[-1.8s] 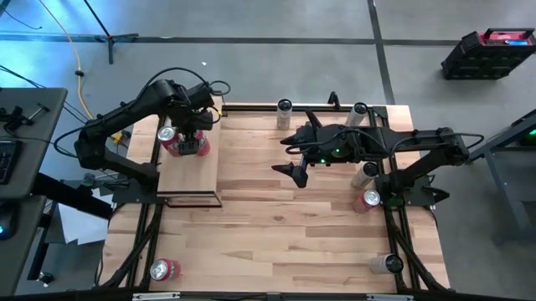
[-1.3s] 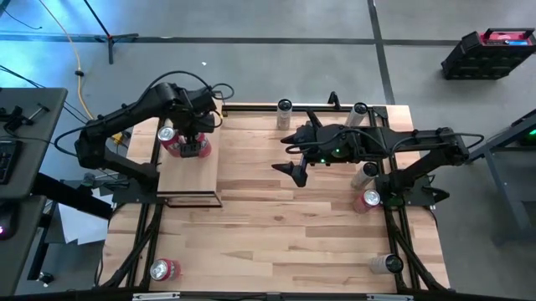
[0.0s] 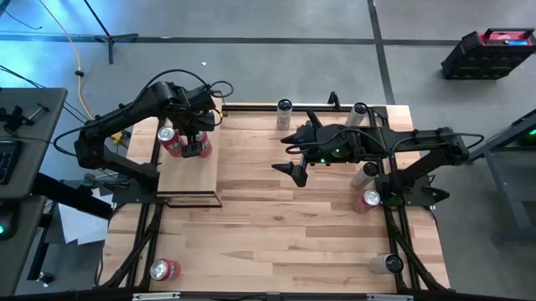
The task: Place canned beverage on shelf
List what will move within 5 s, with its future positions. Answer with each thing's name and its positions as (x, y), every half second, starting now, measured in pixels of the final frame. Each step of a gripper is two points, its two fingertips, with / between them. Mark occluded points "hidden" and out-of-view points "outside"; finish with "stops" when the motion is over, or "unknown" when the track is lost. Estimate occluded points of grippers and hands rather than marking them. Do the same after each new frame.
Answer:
robot's left gripper: (199, 132)/(200, 151) (202, 122)/(204, 142) (220, 110)/(216, 133) (216, 105)/(211, 129) (220, 105)/(215, 129) (200, 100)/(195, 127) (180, 100)/(174, 130) (176, 100)/(171, 130) (165, 101)/(160, 132) stops
robot's right gripper: (273, 165)/(281, 142) (273, 165)/(281, 142) (279, 129)/(296, 112) (285, 108)/(302, 92) (279, 106)/(289, 89) (278, 102)/(288, 86) (276, 111)/(284, 95) (278, 114)/(286, 100) (279, 113)/(288, 100) (280, 112)/(288, 102) (279, 114)/(286, 105)

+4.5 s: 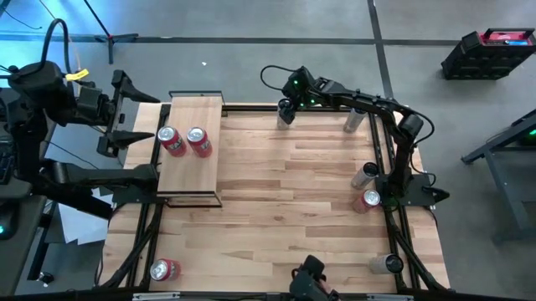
slim silver can with black top: (284, 115) (283, 117) (275, 126) (263, 140) (253, 151) (249, 155) stops
robot's left gripper: (163, 101)/(157, 133) (163, 101)/(157, 133) (163, 101)/(157, 133) (163, 101)/(157, 133) (163, 100)/(158, 132) (175, 101)/(168, 127) (188, 99)/(182, 125) (194, 90)/(191, 118) (223, 91)/(222, 115) (248, 107)/(248, 129) (245, 132)/(243, 152)
robot's right gripper: (280, 112)/(288, 102) (279, 114)/(286, 105) (274, 121)/(279, 113) (263, 139)/(264, 128) (252, 156)/(249, 144) (247, 158)/(242, 146) (247, 160)/(243, 148) (246, 159)/(243, 145) (256, 141)/(255, 124) (282, 113)/(287, 94) (289, 115)/(295, 96)

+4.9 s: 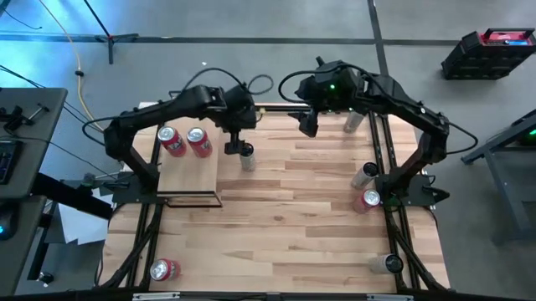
slim silver can with black top: (247, 157) (247, 157) (247, 157) (247, 157) (247, 156) (245, 152) (235, 123) (214, 99) (178, 89) (176, 96) (176, 112)
robot's left gripper: (247, 127)/(246, 148) (251, 142)/(247, 162) (250, 139)/(248, 159) (250, 143)/(248, 162) (250, 146)/(248, 160) (248, 144)/(246, 157) (241, 112)/(241, 127) (206, 84)/(209, 99) (171, 77)/(178, 92) (169, 85)/(176, 98) (171, 100)/(178, 112)

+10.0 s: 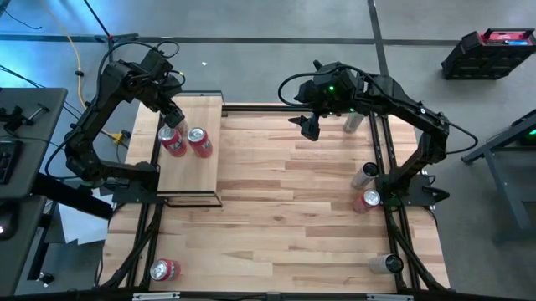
robot's left gripper: (169, 106)/(179, 118) (169, 106)/(179, 118) (168, 105)/(178, 117) (167, 105)/(177, 118) (167, 105)/(177, 117) (167, 105)/(178, 117) (168, 105)/(179, 118) (166, 101)/(180, 117) (174, 94)/(189, 109) (179, 82)/(197, 95) (205, 58)/(223, 69)
robot's right gripper: (290, 119)/(294, 100) (289, 119)/(294, 100) (289, 119)/(294, 100) (288, 118)/(293, 99) (287, 117)/(292, 98) (287, 117)/(292, 98) (287, 117)/(292, 98) (287, 117)/(292, 98) (287, 117)/(292, 98) (287, 114)/(293, 95) (304, 98)/(315, 83)

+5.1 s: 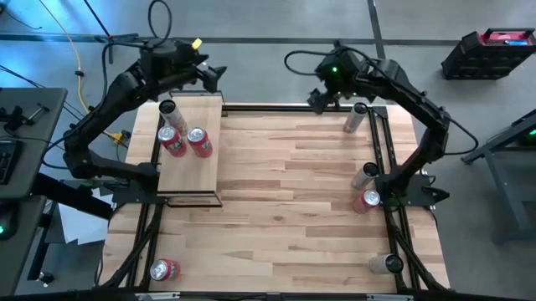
slim silver can with black top: (355, 118) (355, 118) (355, 118) (355, 118) (352, 118) (345, 117) (337, 116) (314, 118) (276, 134) (265, 148) (265, 153)
robot's left gripper: (210, 57)/(227, 68) (225, 59)/(239, 75) (236, 74)/(245, 96) (234, 79)/(242, 102) (234, 77)/(242, 101) (234, 78)/(242, 102) (228, 86)/(234, 110) (225, 88)/(230, 112) (227, 81)/(230, 106) (219, 83)/(220, 107) (224, 84)/(226, 107)
robot's right gripper: (311, 94)/(324, 80) (338, 97)/(354, 88) (349, 105)/(366, 102) (344, 102)/(365, 105) (352, 107)/(371, 114) (349, 112)/(364, 118) (345, 114)/(358, 116) (310, 115)/(320, 110) (273, 137)/(276, 124) (268, 152)/(263, 140) (268, 158)/(261, 147)

